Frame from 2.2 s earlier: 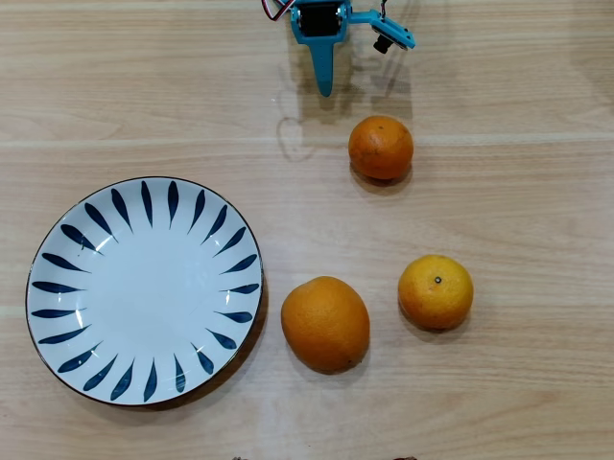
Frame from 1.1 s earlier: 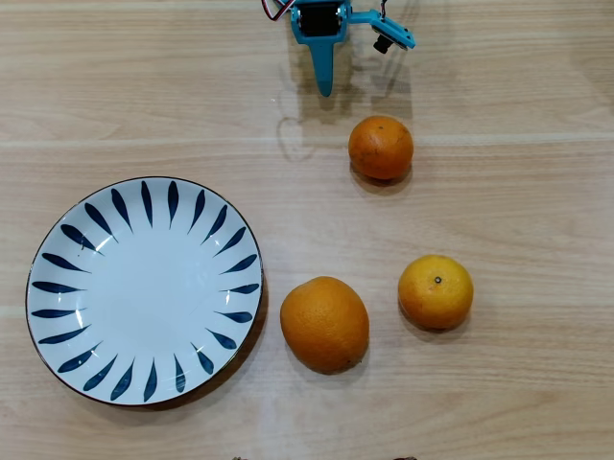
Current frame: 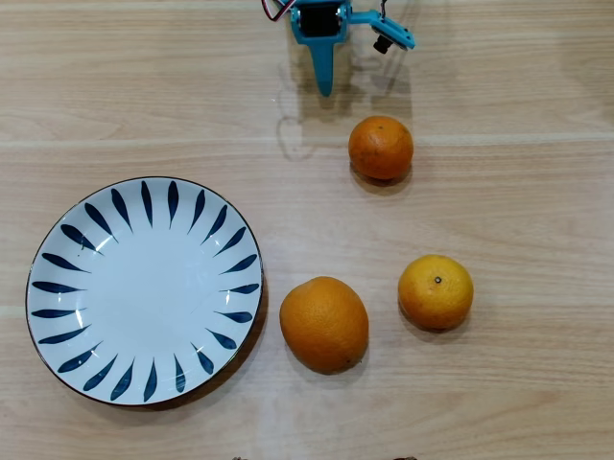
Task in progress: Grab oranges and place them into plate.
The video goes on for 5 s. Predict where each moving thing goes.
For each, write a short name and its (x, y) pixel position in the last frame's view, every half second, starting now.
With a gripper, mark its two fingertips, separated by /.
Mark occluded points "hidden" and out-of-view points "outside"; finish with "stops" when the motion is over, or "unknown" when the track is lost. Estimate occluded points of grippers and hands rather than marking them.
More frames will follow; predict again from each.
small dark orange: (381, 148) (381, 148) (381, 148) (381, 148) (381, 148) (378, 149) (377, 150) (357, 149) (229, 181) (157, 214) (147, 215)
gripper: (325, 96)/(325, 96) (339, 78)/(339, 78) (362, 64)/(362, 64) (386, 70)/(378, 86) (404, 102)/(380, 145) (391, 128)/(363, 167) (388, 130)/(368, 154) (381, 139)/(359, 161) (248, 179)/(212, 189) (164, 224)/(127, 232) (166, 223)/(127, 231)

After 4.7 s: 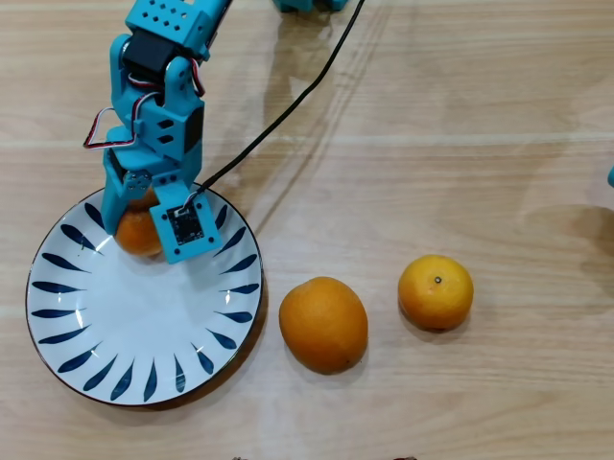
small dark orange: (145, 222) (149, 210) (158, 227) (179, 241) stops
yellowish orange: (436, 292) (436, 292) (436, 292) (436, 292) (436, 292) (436, 292) (436, 292) (436, 292) (406, 283) (333, 258) (260, 234)
gripper: (165, 223)/(129, 230) (169, 218)/(129, 226) (185, 203)/(129, 216) (201, 203)/(143, 219) (342, 197)/(341, 198) (461, 228)/(457, 233) (460, 256)/(450, 266) (474, 264)/(434, 301) (465, 282)/(425, 315) (460, 287)/(431, 309) (405, 239)/(370, 261)

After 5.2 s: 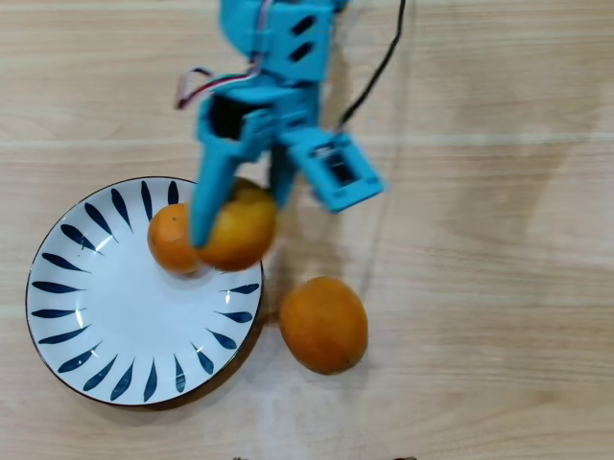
yellowish orange: (231, 224) (194, 253) (158, 283) (143, 294) stops
large orange: (324, 325) (324, 325) (324, 325) (324, 325) (324, 325) (322, 326) (313, 334) (308, 340) (314, 316) (249, 236) (134, 178)
gripper: (280, 228)/(234, 242) (163, 286)/(118, 296) (167, 293)/(113, 306) (237, 244)/(235, 244) (383, 265)/(361, 277) (385, 304)/(325, 328) (354, 330)/(295, 350) (347, 338)/(301, 353) (360, 339)/(318, 362) (307, 231)/(255, 249) (125, 160)/(65, 160)

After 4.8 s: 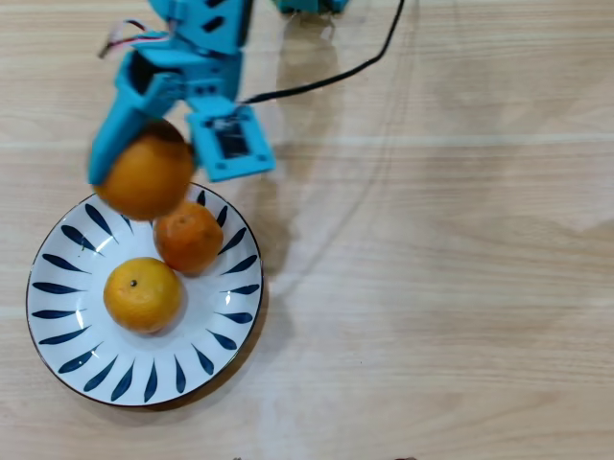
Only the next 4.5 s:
large orange: (143, 169) (121, 191) (109, 207) (111, 219) stops
gripper: (184, 178)/(123, 184) (124, 198)/(69, 200) (139, 214)/(86, 219) (149, 219)/(87, 226) (158, 205)/(66, 209) (236, 159)/(233, 160) (311, 116)/(311, 116) (317, 106)/(317, 106) (317, 98)/(317, 98) (317, 98)/(317, 98)

